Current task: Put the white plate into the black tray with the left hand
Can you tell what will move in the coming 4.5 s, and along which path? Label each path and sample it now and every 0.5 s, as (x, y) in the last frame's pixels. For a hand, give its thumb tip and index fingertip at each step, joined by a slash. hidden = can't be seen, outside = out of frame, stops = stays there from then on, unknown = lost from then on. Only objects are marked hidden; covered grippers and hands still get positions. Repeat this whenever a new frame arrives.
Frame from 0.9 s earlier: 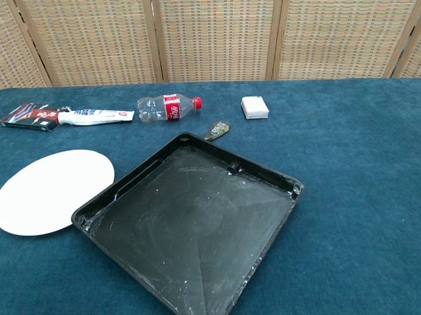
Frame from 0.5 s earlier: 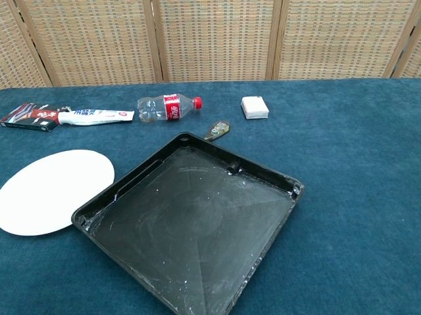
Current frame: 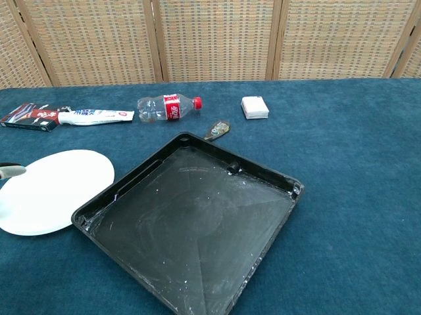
white round plate: (56, 192) (56, 192) (58, 187) (61, 177) (61, 151) (74, 87) (180, 110) (205, 151) (194, 193) (189, 206)
left five-fingered robot hand: (0, 246)/(25, 170) (10, 241)/(40, 165) (19, 228)/(48, 163) (24, 208)/(45, 185) (23, 154)/(32, 149) (28, 68)/(35, 60) (139, 81)/(147, 74) (174, 125)/(182, 121) (138, 193)/(183, 129) (90, 201)/(148, 124)

